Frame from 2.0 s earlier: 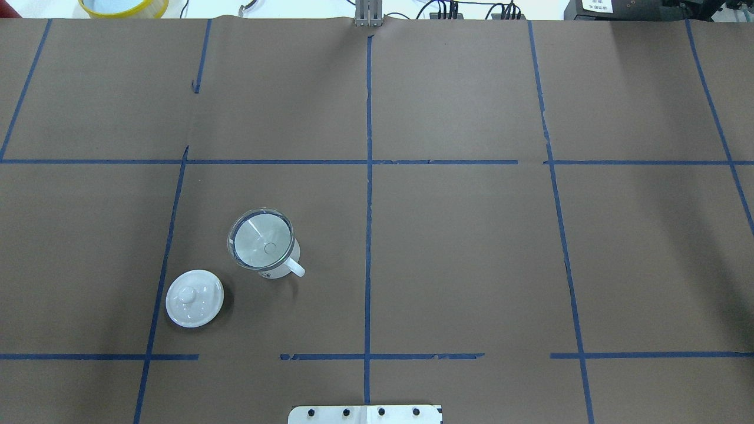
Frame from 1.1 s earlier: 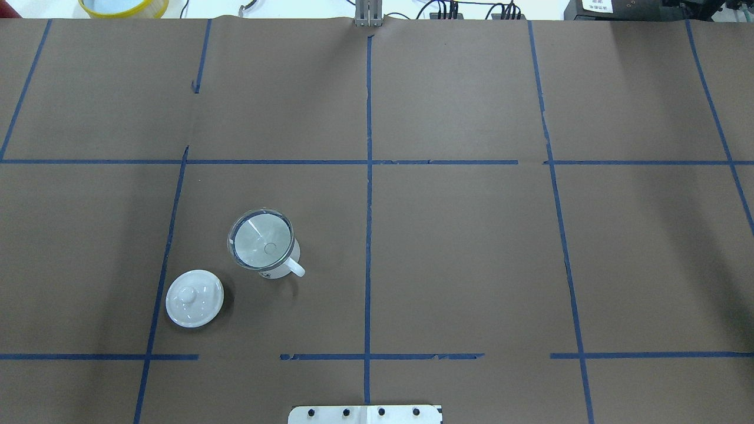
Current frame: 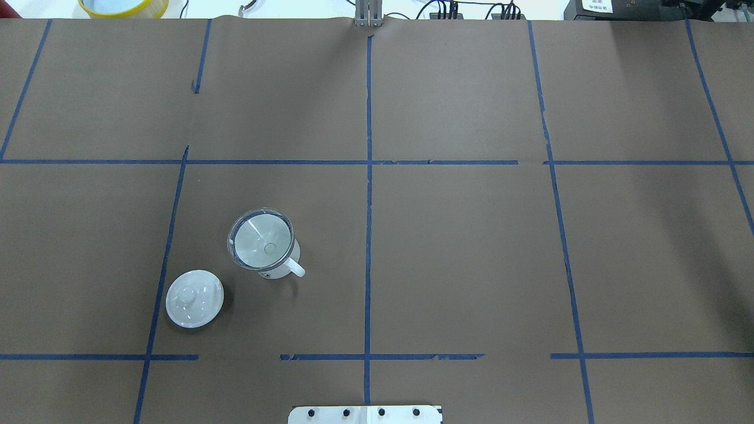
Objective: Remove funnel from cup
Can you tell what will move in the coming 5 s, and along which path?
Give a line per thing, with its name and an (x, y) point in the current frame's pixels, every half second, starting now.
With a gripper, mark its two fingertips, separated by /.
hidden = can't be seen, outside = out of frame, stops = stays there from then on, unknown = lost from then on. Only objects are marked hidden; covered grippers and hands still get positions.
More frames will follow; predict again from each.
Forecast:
clear glass funnel: (260, 240) (260, 240) (260, 240) (260, 240) (260, 240) (260, 240) (251, 227) (245, 165) (240, 121) (237, 109) (239, 101)
robot's left gripper: outside/(9, 128) (159, 168)/(205, 139) (238, 192)/(282, 166) (265, 214)/(305, 192) (273, 233)/(309, 212) (290, 226)/(294, 224) (284, 217)/(286, 216) (270, 144)/(272, 142) (264, 96)/(265, 94) (249, 76)/(250, 74) (249, 77)/(250, 76)

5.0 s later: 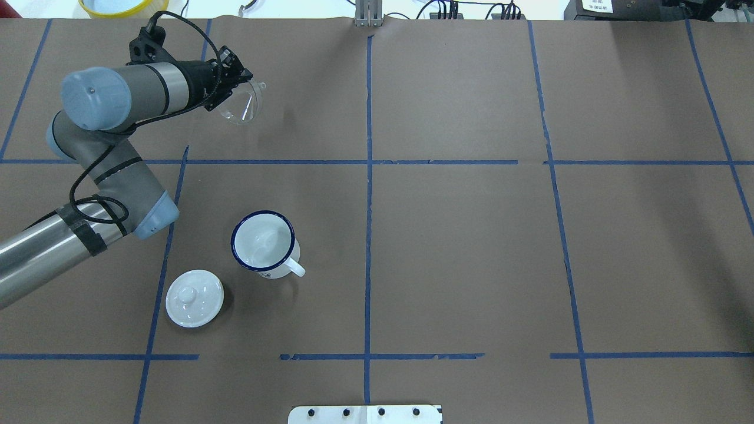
clear glass funnel: (239, 101) (253, 117) (258, 119) (253, 116) stops
white round lid with knob: (194, 298) (194, 298) (194, 298) (194, 298) (194, 298) (194, 298) (194, 298) (191, 294) (187, 291) (184, 279) (219, 253)
robot's left gripper: (249, 77)/(250, 76) (261, 97)/(261, 96) (260, 106)/(267, 94) (246, 134)/(265, 104) (184, 184)/(219, 158) (163, 269)/(200, 240) (173, 304)/(207, 272) (176, 307)/(207, 278) (185, 301)/(201, 286) (158, 282)/(174, 266) (208, 255)/(224, 240)

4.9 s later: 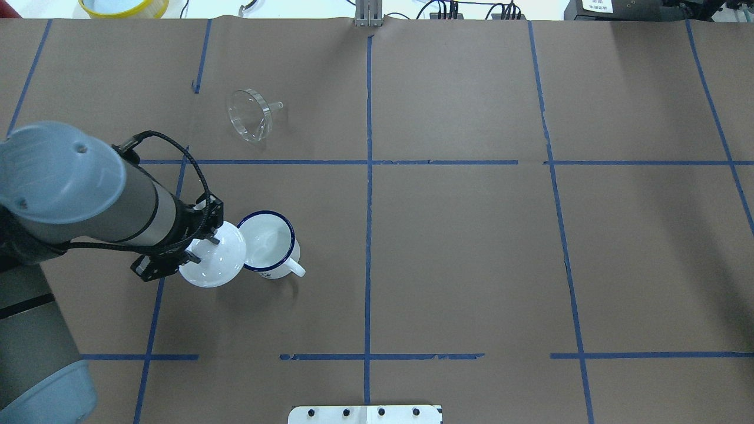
white round lid with knob: (212, 254) (236, 250) (252, 246) (258, 244) (260, 242) stops
robot's left gripper: (190, 259)/(206, 243) (231, 251)/(246, 236) (242, 246)/(257, 233) (247, 245)/(262, 232) (249, 242)/(264, 230) (249, 241)/(265, 229) (252, 240)/(268, 228) (242, 246)/(274, 221) (201, 237)/(249, 211) (71, 221)/(122, 207) outside

